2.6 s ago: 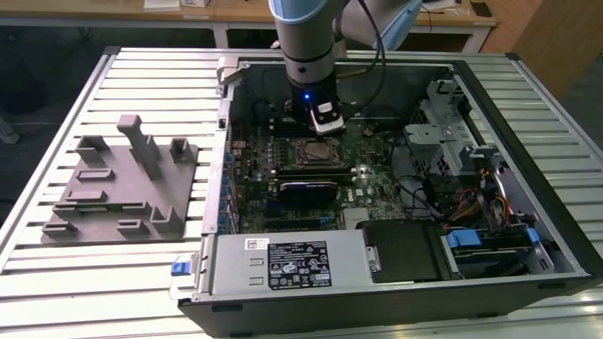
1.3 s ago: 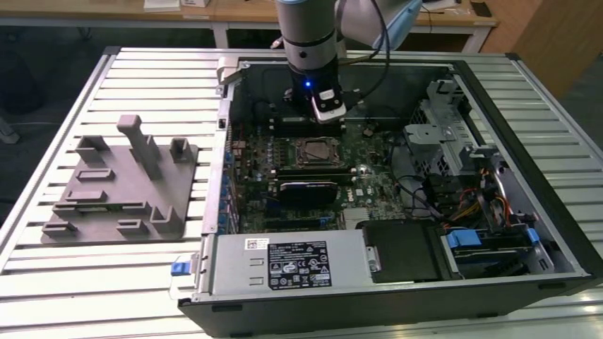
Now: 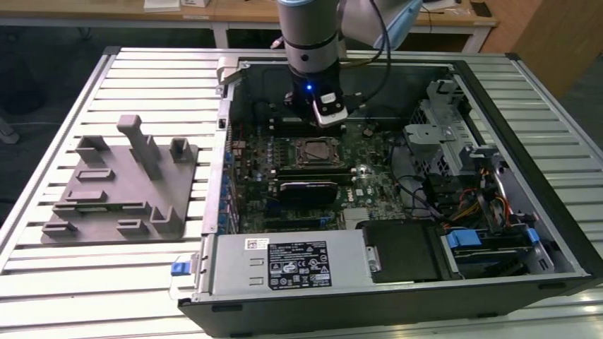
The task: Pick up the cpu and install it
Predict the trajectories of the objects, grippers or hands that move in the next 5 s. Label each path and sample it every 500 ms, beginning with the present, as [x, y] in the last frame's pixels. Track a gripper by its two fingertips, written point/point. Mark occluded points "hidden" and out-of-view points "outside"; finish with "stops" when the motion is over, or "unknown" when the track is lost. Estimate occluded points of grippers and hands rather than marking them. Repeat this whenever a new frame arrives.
gripper: [321, 137]/[321, 137] [321, 140]/[321, 140] [321, 144]/[320, 144] [319, 148]/[318, 148] [317, 149]/[317, 149] [318, 152]/[318, 152] [321, 153]/[321, 153] [322, 150]/[321, 150] stops

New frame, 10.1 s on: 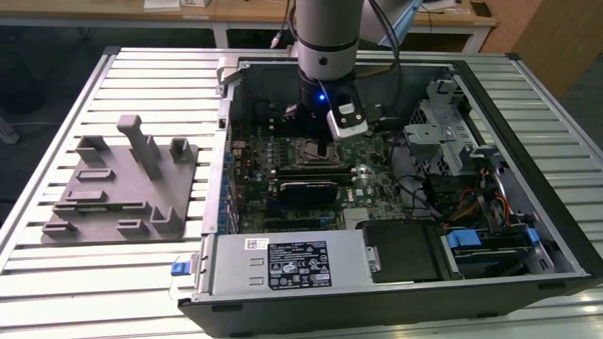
gripper: [322, 157]/[322, 157] [322, 157]/[321, 157] [322, 158]/[321, 158] [321, 159]/[321, 159] [321, 160]/[321, 159] [319, 160]/[319, 160] [319, 160]/[318, 160] [315, 161]/[315, 161] [312, 162]/[311, 162] stops

